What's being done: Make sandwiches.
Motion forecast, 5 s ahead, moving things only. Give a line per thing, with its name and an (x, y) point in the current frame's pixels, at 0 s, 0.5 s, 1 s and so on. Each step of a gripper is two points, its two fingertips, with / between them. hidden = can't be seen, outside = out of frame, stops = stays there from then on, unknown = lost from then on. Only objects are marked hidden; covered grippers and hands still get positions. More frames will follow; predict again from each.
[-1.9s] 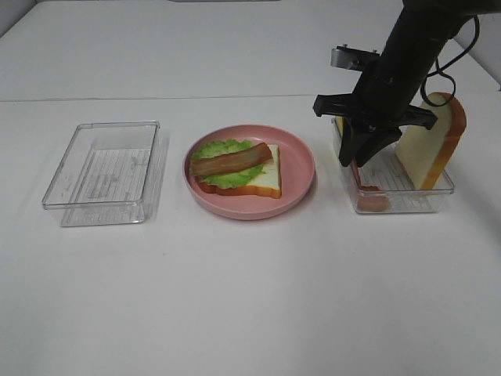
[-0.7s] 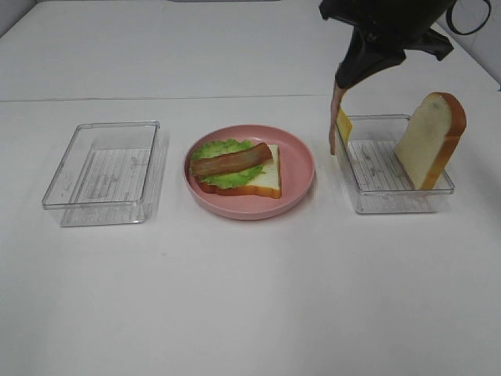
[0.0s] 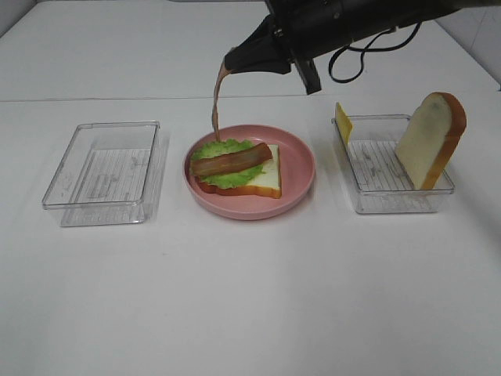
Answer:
bacon strip: (217, 102) (200, 132) (221, 148) (236, 163) (241, 165) stops
black gripper: (225, 63)/(228, 71) (213, 93)/(216, 102) (247, 130)/(251, 137) (264, 147)/(277, 153) (254, 139)/(289, 151) (285, 104)/(326, 108) (311, 89)/(353, 85) (318, 111)/(358, 106) (324, 127)/(357, 123) (336, 127)/(350, 124) (343, 116)/(348, 114)

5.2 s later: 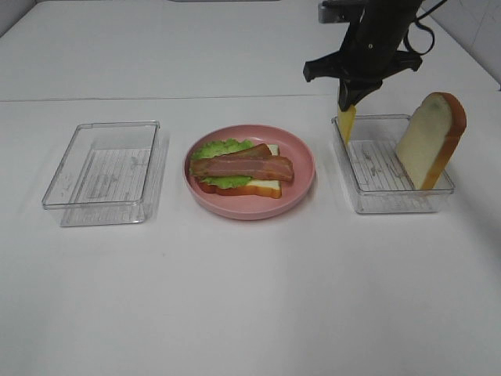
yellow cheese slice: (346, 122) (276, 82) (210, 120) (211, 146) (228, 156) (234, 162) stops
black gripper: (343, 110)/(348, 108) (277, 66)/(281, 70) (207, 104)/(212, 109) (212, 129)/(217, 134) (240, 141)/(244, 144) (250, 139)/(273, 139) (291, 106)/(327, 100) (354, 81)/(401, 73) (424, 74)/(477, 74) (414, 100)/(464, 100) (415, 113)/(455, 108)

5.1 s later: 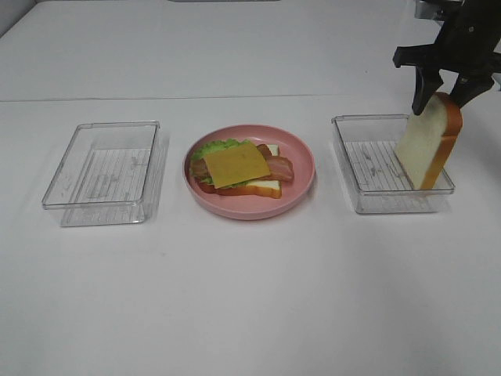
white bread slice: (429, 141) (427, 141) (400, 117) (323, 93) (255, 121) (247, 132) (242, 142) (246, 148) (250, 154) stops
black gripper: (416, 114)/(453, 109) (425, 115)/(449, 109) (407, 88)/(425, 86) (339, 63)/(357, 68) (273, 95)/(292, 103) (266, 108)/(285, 117) (260, 120)/(280, 132) (257, 124)/(290, 149) (271, 134)/(310, 155) (314, 113)/(360, 124) (386, 85)/(438, 86)

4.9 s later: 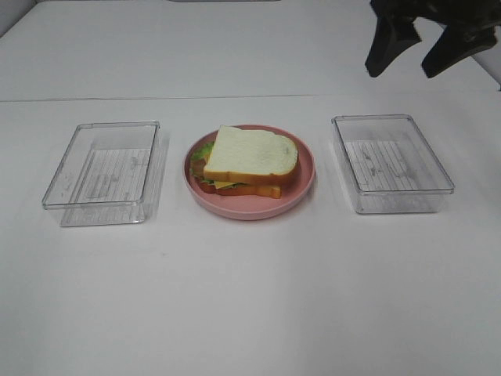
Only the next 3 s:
black gripper: (372, 76)/(429, 77) (478, 144)/(496, 144) outside outside outside outside outside

